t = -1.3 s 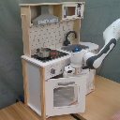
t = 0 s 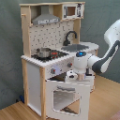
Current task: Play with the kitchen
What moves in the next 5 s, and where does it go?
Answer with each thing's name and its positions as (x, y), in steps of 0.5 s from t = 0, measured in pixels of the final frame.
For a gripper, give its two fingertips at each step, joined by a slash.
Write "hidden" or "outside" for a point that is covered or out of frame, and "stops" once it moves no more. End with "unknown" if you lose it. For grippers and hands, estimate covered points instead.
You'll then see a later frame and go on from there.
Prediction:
gripper: (78, 91)/(78, 91) (80, 92)/(80, 92) (82, 93)/(82, 93) (84, 94)/(84, 94) (85, 93)/(85, 93) (82, 90)/(87, 92) (78, 87)/(89, 91) (77, 80)/(87, 84) (76, 73)/(87, 77) (77, 67)/(88, 71) (80, 61)/(90, 64)

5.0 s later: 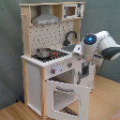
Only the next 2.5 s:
gripper: (80, 61)/(90, 64) (83, 54)/(94, 58) (85, 49)/(97, 53) (86, 45)/(97, 49) (85, 43)/(96, 47) (82, 42)/(93, 45)

